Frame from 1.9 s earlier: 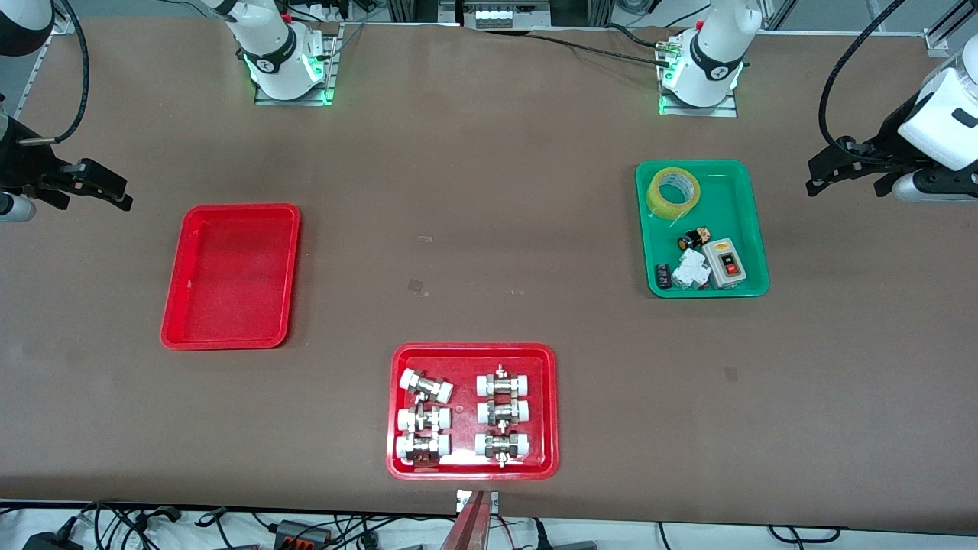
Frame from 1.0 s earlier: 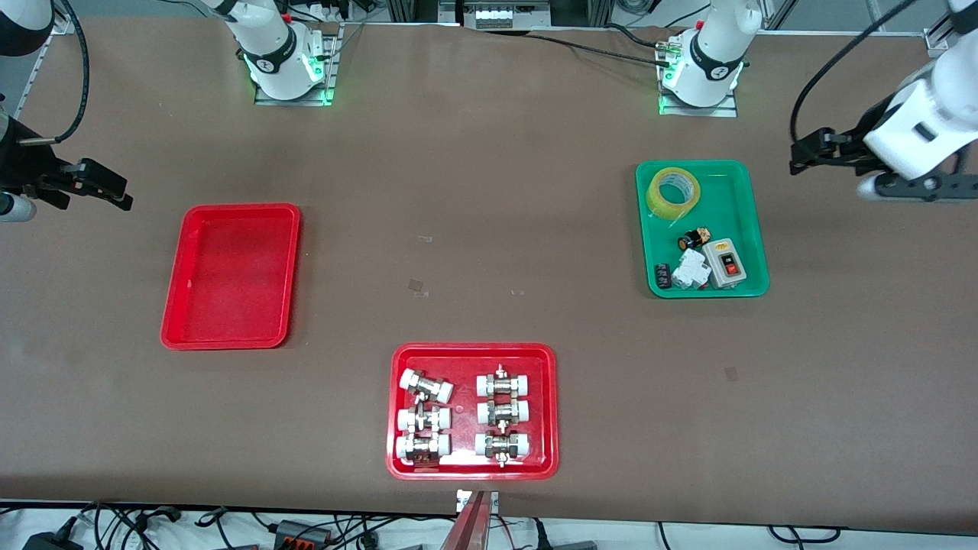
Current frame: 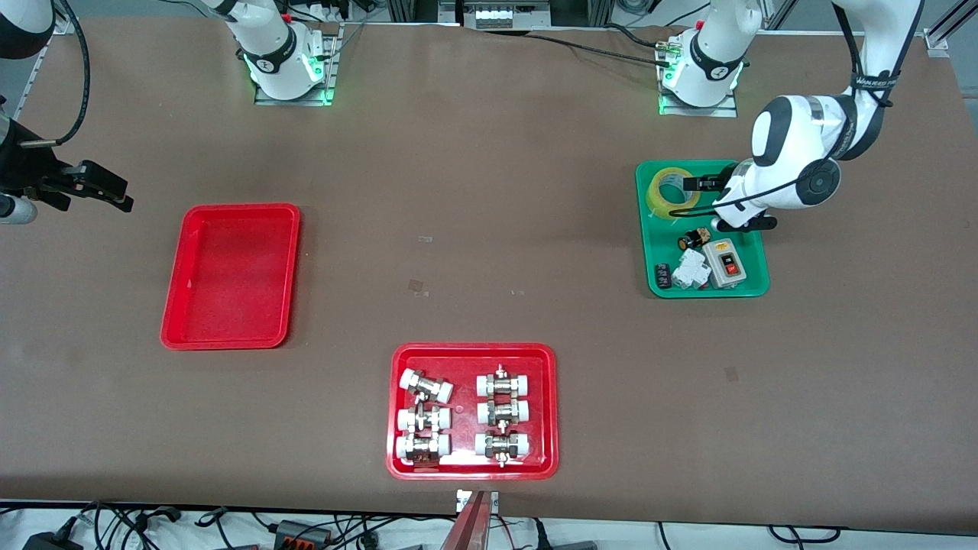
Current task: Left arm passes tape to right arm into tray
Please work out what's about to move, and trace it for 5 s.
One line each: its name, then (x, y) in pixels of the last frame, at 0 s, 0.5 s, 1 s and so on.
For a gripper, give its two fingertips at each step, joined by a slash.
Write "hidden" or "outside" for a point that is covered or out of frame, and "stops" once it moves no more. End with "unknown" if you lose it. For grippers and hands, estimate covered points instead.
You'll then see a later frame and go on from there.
yellow tape roll: (672, 192) (672, 192) (672, 192) (672, 207) (616, 202) (482, 175) (434, 191) (431, 202) (441, 204) stops
robot's left gripper: (687, 184)/(724, 182) (681, 184)/(706, 181) (686, 184)/(694, 183) (694, 197)/(702, 196) (638, 200)/(647, 201) (502, 157)/(511, 159) (450, 188)/(459, 188) (452, 193)/(460, 193) (461, 194)/(470, 194) stops
robot's right gripper: (69, 205)/(127, 207) (69, 206)/(127, 207) (68, 206)/(126, 207) (68, 206)/(126, 207) (67, 206)/(125, 207) (78, 199)/(135, 200) (215, 203)/(267, 188) (355, 195)/(403, 171) (390, 225)/(428, 204) (394, 225)/(432, 203) (400, 222)/(438, 199)

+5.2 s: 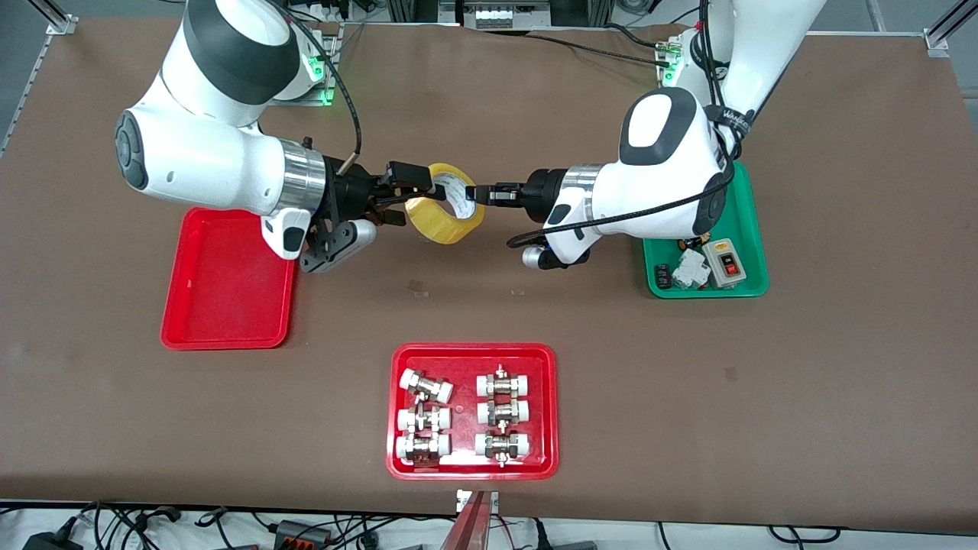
yellow tape roll: (445, 205) (446, 203) (446, 203) (399, 236) (302, 265) (252, 269) (239, 266) (239, 269) stops
robot's left gripper: (466, 193)/(475, 193) (467, 193)/(475, 193) (467, 191)/(480, 191) (554, 203)/(592, 205) (688, 232)/(736, 245) (743, 183)/(804, 198) (772, 144)/(837, 154) (811, 174)/(877, 181) (831, 180)/(894, 184) (862, 183)/(926, 185) (858, 181)/(924, 184)
robot's right gripper: (405, 219)/(442, 195) (419, 214)/(441, 200) (420, 214)/(441, 199) (385, 240)/(405, 230) (264, 274)/(277, 276) (228, 275)/(237, 275) (219, 270)/(225, 268) (222, 275)/(228, 273) (212, 274)/(223, 270) (179, 282)/(201, 273) (106, 259)/(156, 255)

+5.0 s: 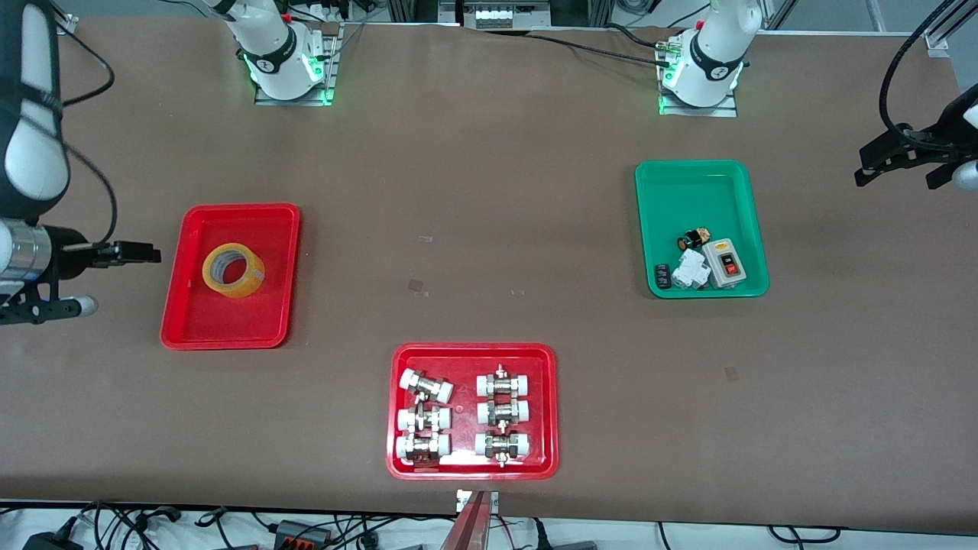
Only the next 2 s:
robot's right gripper: (108, 262)/(156, 257) (66, 243)/(125, 242) (47, 254)/(109, 254) (19, 248)/(86, 250) (49, 217)/(110, 219)

